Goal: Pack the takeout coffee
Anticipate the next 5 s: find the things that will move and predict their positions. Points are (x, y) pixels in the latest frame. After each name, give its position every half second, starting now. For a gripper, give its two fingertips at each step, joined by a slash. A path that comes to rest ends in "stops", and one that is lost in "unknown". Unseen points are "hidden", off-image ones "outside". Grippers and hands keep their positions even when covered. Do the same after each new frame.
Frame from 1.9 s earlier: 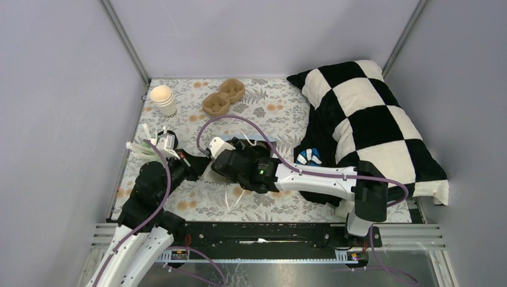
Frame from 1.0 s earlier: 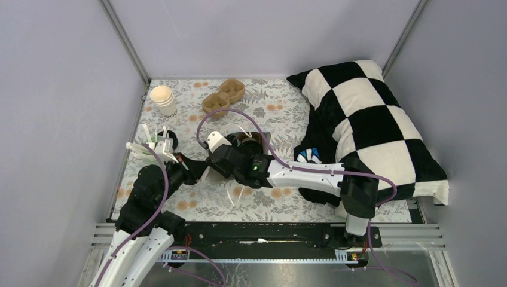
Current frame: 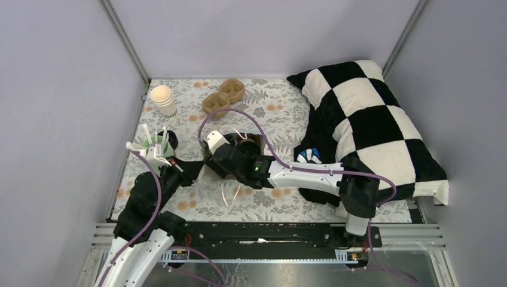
light blue paper bag: (233, 158) (233, 157) (231, 155) (230, 153) (229, 151) (228, 149) (227, 148) (228, 147) (228, 147) (233, 148) (237, 150)
robot's left gripper: (203, 161)/(203, 161) (202, 160)/(202, 160) (200, 160)/(200, 160) (198, 160)/(198, 160) (199, 159)/(199, 159) (194, 157)/(198, 156) (196, 153)/(196, 153) (196, 157)/(196, 157) (198, 159)/(198, 159) (213, 157)/(213, 157) (208, 163)/(208, 163)
robot's right gripper: (219, 162)/(232, 148) (217, 159)/(231, 145) (217, 159)/(230, 146) (214, 157)/(228, 144) (215, 155)/(229, 143) (212, 152)/(227, 140) (210, 151)/(225, 139) (209, 152)/(224, 140) (209, 157)/(222, 144) (221, 154)/(235, 140) (224, 159)/(237, 144)

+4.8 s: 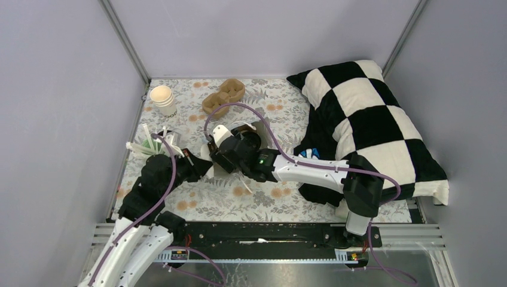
robot's left gripper: (212, 162)/(212, 162) (207, 163)/(207, 163) (206, 164)/(206, 164) (205, 163)/(205, 163) (203, 161)/(203, 161) (202, 162)/(202, 162) (204, 162)/(204, 162) (204, 159)/(204, 159) (209, 146)/(209, 146) (211, 146)/(211, 146) (211, 150)/(211, 150)
robot's right gripper: (225, 158)/(238, 144) (222, 162)/(233, 147) (215, 159)/(227, 145) (217, 155)/(230, 141) (212, 153)/(225, 140) (212, 154)/(229, 138) (217, 158)/(233, 141) (222, 156)/(239, 136) (234, 144)/(255, 124) (231, 157)/(250, 139) (221, 170)/(237, 153)

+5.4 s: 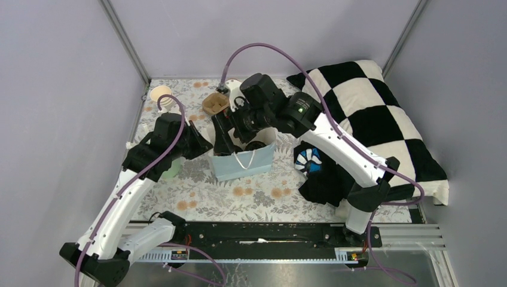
robot's left gripper: (212, 145)/(212, 145) (203, 143)/(208, 140) (161, 130)/(183, 120) (155, 139)/(170, 134) (161, 140)/(163, 140) (153, 121)/(153, 121) (145, 101)/(145, 101) (149, 104)/(158, 101) (169, 157)/(193, 151) (173, 156)/(190, 155) (177, 155)/(180, 155)
robot's right gripper: (215, 151)/(233, 136) (235, 121)/(259, 108) (252, 110)/(277, 95) (260, 114)/(284, 96) stops

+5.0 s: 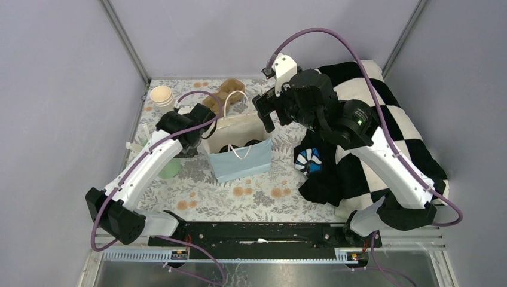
white wrapped straw: hidden hidden (176, 114) (209, 116) (214, 122) (218, 128) (223, 134) (227, 141) stops
white wrapped straw: (151, 140) hidden (166, 138) hidden hidden (166, 138) (166, 138) (166, 138) (166, 138) (167, 137) (163, 133)
robot's left gripper: (177, 155)/(181, 155) (175, 136)/(175, 136) (168, 117)/(168, 117) (195, 140)/(195, 140) (207, 148)/(207, 148) (213, 136)/(213, 136) (214, 132)/(218, 131) (195, 115)/(214, 111) (154, 127)/(170, 120) (159, 118)/(170, 115) (164, 117)/(164, 117)
robot's right gripper: (259, 113)/(284, 95) (259, 113)/(284, 95) (256, 114)/(280, 95) (252, 116)/(275, 98) (251, 116)/(275, 99) (258, 116)/(283, 99) (261, 118)/(285, 101) (261, 119)/(285, 102) (262, 121)/(286, 103) (267, 122)/(291, 104) (267, 122)/(291, 103)

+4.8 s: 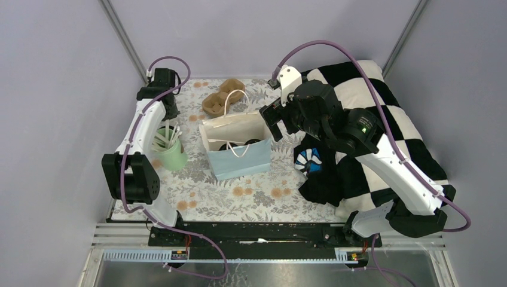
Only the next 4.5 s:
white wrapped straw: (167, 136) (157, 128) (144, 109) (149, 87) (191, 102) (223, 122) (235, 126) (235, 123) (234, 128) (230, 140)
robot's left gripper: (165, 119)/(168, 118) (152, 110)/(152, 110) (124, 91)/(124, 91) (115, 65)/(115, 65) (162, 88)/(162, 88) (193, 105)/(193, 105) (217, 112)/(217, 112) (210, 109)/(210, 109) (211, 111)/(211, 111) (186, 110)/(203, 97)
robot's right gripper: (268, 122)/(291, 104) (267, 121)/(291, 103) (265, 122)/(288, 103) (263, 123)/(286, 104) (263, 116)/(288, 98) (268, 113)/(294, 97) stops

